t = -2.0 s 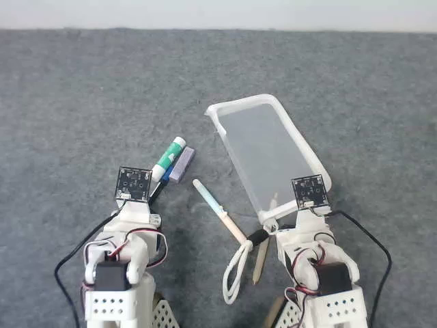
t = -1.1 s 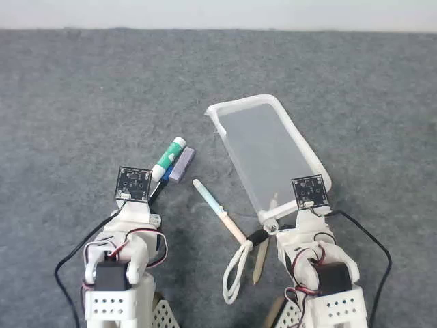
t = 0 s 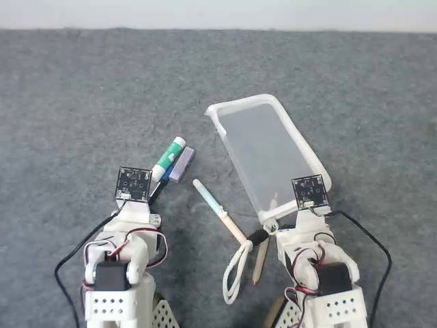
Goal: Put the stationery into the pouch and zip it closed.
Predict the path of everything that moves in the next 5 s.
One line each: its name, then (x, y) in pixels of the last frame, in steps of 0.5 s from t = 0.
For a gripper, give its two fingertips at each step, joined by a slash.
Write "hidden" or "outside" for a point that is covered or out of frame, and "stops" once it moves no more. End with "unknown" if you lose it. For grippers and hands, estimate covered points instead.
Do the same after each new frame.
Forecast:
white mesh zipper pouch: (268, 154) (268, 154) (268, 154) (268, 154) (268, 154) (268, 154) (268, 154) (268, 154) (268, 154) (263, 152) (265, 145)
left gripper: (142, 209)/(150, 210) (142, 209)/(150, 210) (141, 208)/(149, 209) (132, 206)/(140, 206) stops
right gripper: (285, 226)/(292, 225) (285, 226)/(292, 225) (285, 226)/(292, 225) (285, 226)/(292, 225) (300, 220)/(308, 219) (300, 189)/(306, 189) (276, 202)/(285, 200) (257, 217)/(274, 214) (246, 223)/(268, 219) (248, 226)/(259, 223) (249, 219)/(258, 216)

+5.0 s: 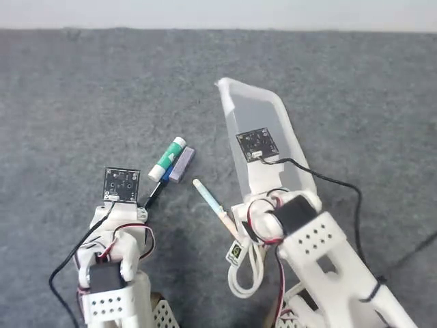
white mesh zipper pouch: (265, 145) (264, 153) (263, 153) (263, 153) (263, 153) (262, 147) (259, 131) (263, 123) stops
left gripper: (132, 206)/(140, 206) (132, 206)/(140, 206) (130, 200)/(144, 198) stops
right gripper: (249, 219)/(258, 216) (253, 223)/(261, 217) (255, 222)/(266, 213) (257, 225)/(276, 217) (250, 225)/(267, 218) (245, 218)/(261, 213) (243, 202)/(258, 199) (242, 191)/(259, 188) (239, 202)/(260, 199) (238, 212)/(259, 210) (242, 214)/(253, 213)

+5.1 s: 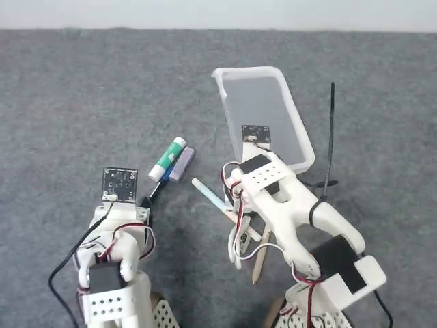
white mesh zipper pouch: (263, 123) (263, 123) (262, 121) (260, 119) (257, 125) (254, 132) (251, 138) (246, 135) (244, 135) (248, 138) (251, 140)
left gripper: (130, 200)/(145, 197) (126, 198)/(141, 196) (123, 188)/(144, 184) (129, 168)/(167, 168) (158, 164)/(204, 175) (177, 167)/(220, 183) (180, 165)/(221, 181) (184, 165)/(218, 179) (186, 166)/(219, 181) (184, 171)/(217, 184) (185, 173)/(218, 187)
right gripper: (242, 214)/(252, 213) (243, 200)/(251, 198) (240, 186)/(247, 182) (237, 170)/(243, 166) (232, 168)/(238, 164) (228, 177)/(234, 173) (225, 186)/(231, 182) (224, 192)/(231, 187) (228, 198)/(237, 191) stops

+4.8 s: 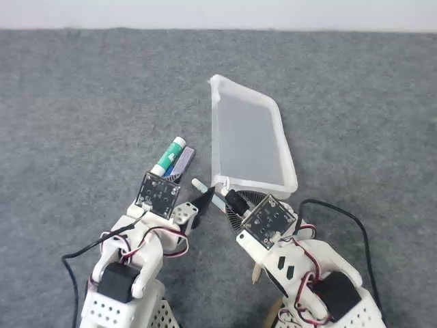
white mesh zipper pouch: (250, 139) (253, 142) (247, 143) (237, 145) (219, 144) (203, 141) (205, 142) (210, 147) (208, 146) (206, 146) (201, 148)
left gripper: (182, 174)/(215, 187) (190, 173)/(222, 189) (193, 171)/(212, 181) (187, 169)/(194, 174) (161, 164)/(167, 165) (144, 160)/(150, 160) (144, 159)/(171, 164) (153, 161)/(191, 173) (160, 166)/(177, 172) (162, 164)/(171, 167) (153, 151)/(161, 154)
right gripper: (228, 198)/(237, 191) (228, 198)/(237, 191) (220, 208)/(229, 201) (226, 201)/(235, 195) (234, 192)/(243, 186) (248, 184)/(257, 177) (250, 182)/(259, 176) (249, 184)/(258, 178) (245, 188)/(254, 181) (257, 186)/(278, 171) (269, 178)/(293, 167)

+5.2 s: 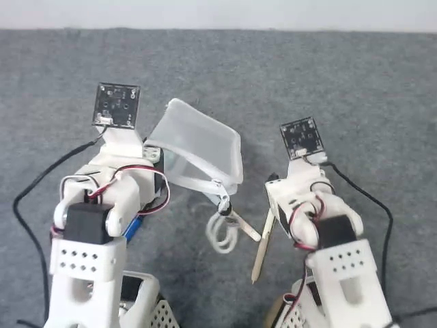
white mesh zipper pouch: (198, 148) (187, 141) (166, 134) (164, 131) (161, 125) stops
beige pen: (265, 238) (265, 238) (265, 238) (265, 238) (265, 236) (261, 224) (244, 207) (226, 191) (207, 142) (187, 102) (174, 100)
left gripper: (148, 146)/(156, 148) (138, 133)/(145, 133) (118, 131)/(124, 128) stops
right gripper: (273, 174)/(298, 166) (269, 192)/(295, 190) (262, 208)/(287, 207) (263, 213)/(282, 214) (267, 209)/(275, 210) (259, 194)/(269, 194) (241, 179)/(253, 178) (223, 164)/(237, 162) (207, 121)/(226, 117) (188, 86)/(209, 80) (171, 86)/(189, 78)

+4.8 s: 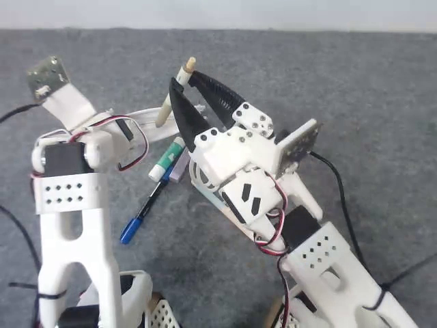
white mesh zipper pouch: (161, 125) (161, 127) (160, 128) (163, 130) (165, 129) (136, 126) (115, 124) (107, 124) (100, 124) stops
beige pen: (175, 94) (172, 109) (166, 117) (158, 134) (161, 135) (139, 130) (121, 128) (112, 129) (104, 130) stops
left gripper: (118, 132)/(124, 128) (118, 132)/(124, 128) (118, 132)/(124, 128) (119, 131)/(124, 127) (121, 131)/(126, 127) (94, 136)/(99, 131) (76, 139)/(80, 134) (69, 141)/(73, 136) (63, 142)/(67, 137) stops
right gripper: (173, 78)/(192, 71) (168, 98)/(184, 90) (160, 107)/(175, 99) (150, 134)/(158, 123) (162, 154)/(181, 131) (173, 166)/(192, 143) (182, 177)/(200, 155) (187, 188)/(204, 169) (192, 198)/(209, 181) (196, 201)/(211, 186) (198, 198)/(209, 188)

